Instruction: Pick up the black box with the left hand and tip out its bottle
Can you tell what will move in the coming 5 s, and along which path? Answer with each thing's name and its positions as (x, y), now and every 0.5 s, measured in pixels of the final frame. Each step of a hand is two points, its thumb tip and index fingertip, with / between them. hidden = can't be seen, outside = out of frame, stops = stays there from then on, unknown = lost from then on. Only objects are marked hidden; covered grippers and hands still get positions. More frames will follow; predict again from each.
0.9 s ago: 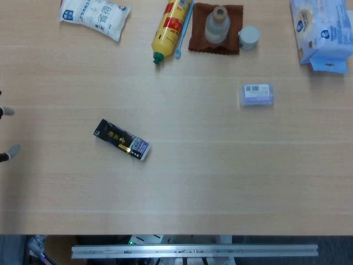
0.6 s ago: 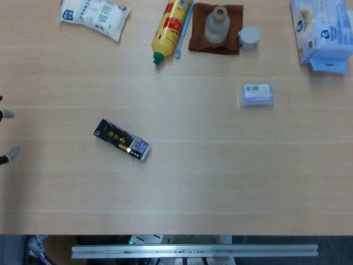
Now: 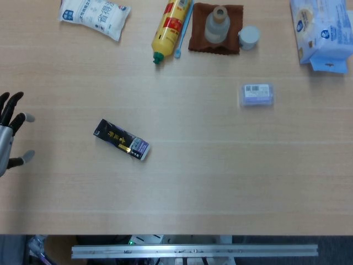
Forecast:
black box with gold lettering: (122, 140) (122, 140) (122, 140) (122, 140) (122, 140) (122, 140) (122, 140) (122, 140) (121, 140) (116, 142) (108, 139)
five-fingered robot hand: (33, 152)/(34, 119) (48, 152)/(60, 108) (66, 149)/(84, 110) (74, 149)/(93, 116) (88, 147)/(107, 120) (93, 145)/(112, 119) (94, 143)/(112, 118) (95, 140)/(110, 118) (96, 139)/(107, 121) (93, 140)/(102, 124) (85, 137)/(95, 121)

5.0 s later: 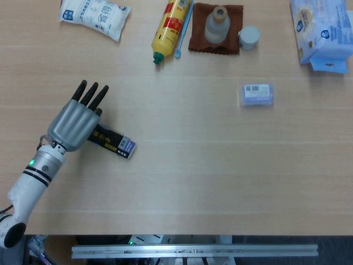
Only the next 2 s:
black box with gold lettering: (108, 139) (90, 114) (82, 101) (76, 111) (76, 121)
small black bottle with red cap: hidden (103, 114) (111, 113) (116, 110) (117, 109)
five-fingered robot hand: (85, 137)/(95, 121) (73, 117)/(83, 102) (66, 102)/(76, 87) (57, 114)/(64, 97) (47, 135)/(57, 102)

